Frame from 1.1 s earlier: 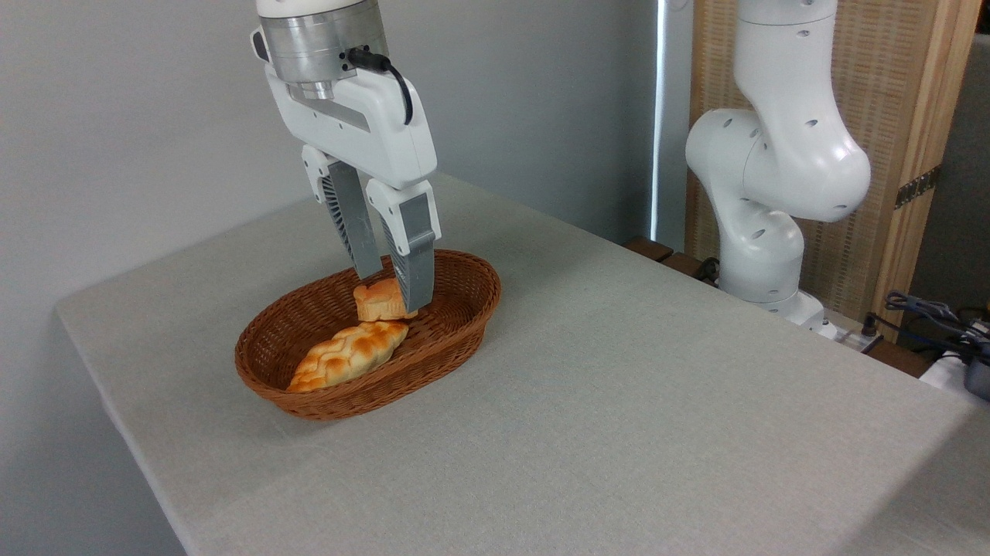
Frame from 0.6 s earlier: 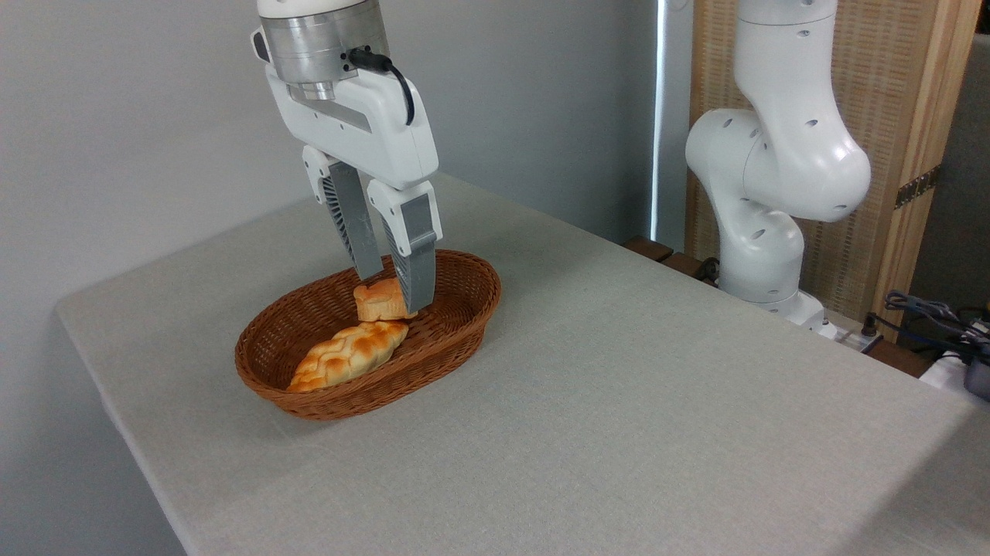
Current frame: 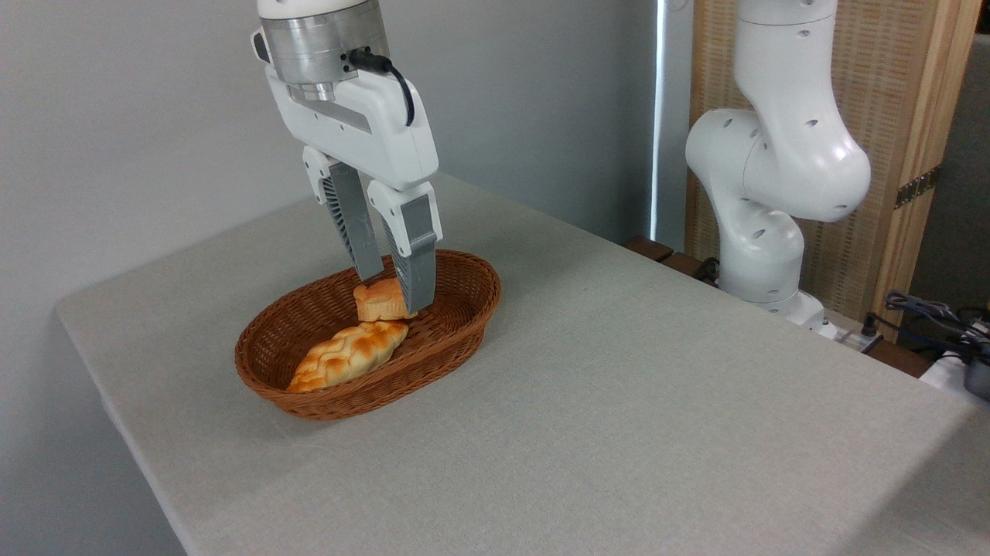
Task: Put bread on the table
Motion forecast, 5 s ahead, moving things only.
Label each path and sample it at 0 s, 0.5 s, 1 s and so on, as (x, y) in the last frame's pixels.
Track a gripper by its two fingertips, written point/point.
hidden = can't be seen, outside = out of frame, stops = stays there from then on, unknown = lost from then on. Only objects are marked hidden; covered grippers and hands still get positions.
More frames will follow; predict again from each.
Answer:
small round bread roll: (387, 300) (387, 300) (387, 300) (387, 300) (386, 300) (382, 301) (375, 296) (373, 307) (416, 406) (441, 460) (450, 483)
robot gripper: (368, 278)/(418, 310) (366, 278)/(408, 311) (364, 278)/(398, 311) (362, 278)/(388, 312) (377, 289)/(401, 318) (379, 291)/(394, 310) (370, 283)/(384, 302) (367, 293)/(385, 315) (409, 386)/(431, 414) (425, 424)/(453, 459) (412, 398)/(448, 442)

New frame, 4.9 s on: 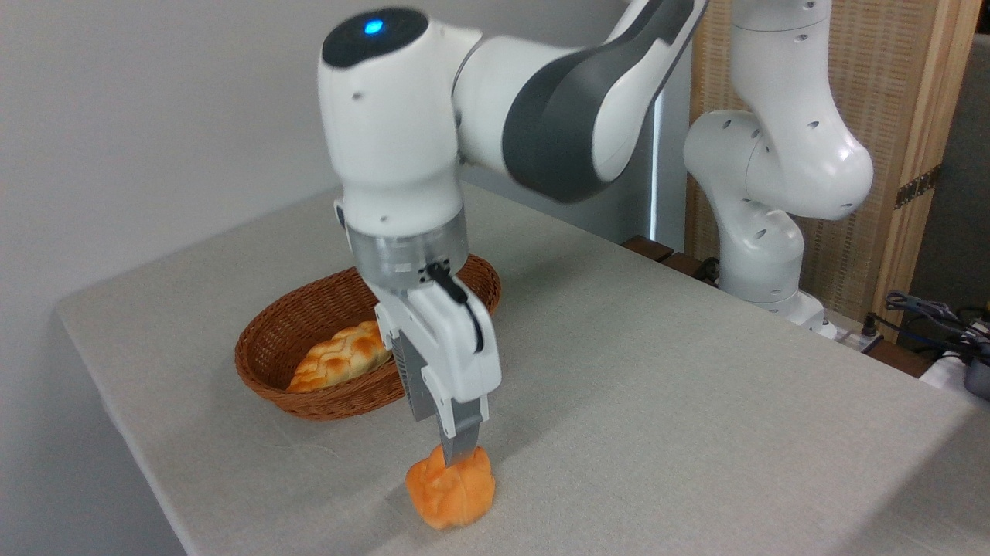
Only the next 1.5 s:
robot gripper: (422, 420)/(456, 465) (370, 312)/(415, 352) (368, 275)/(420, 314) (365, 276)/(415, 315)

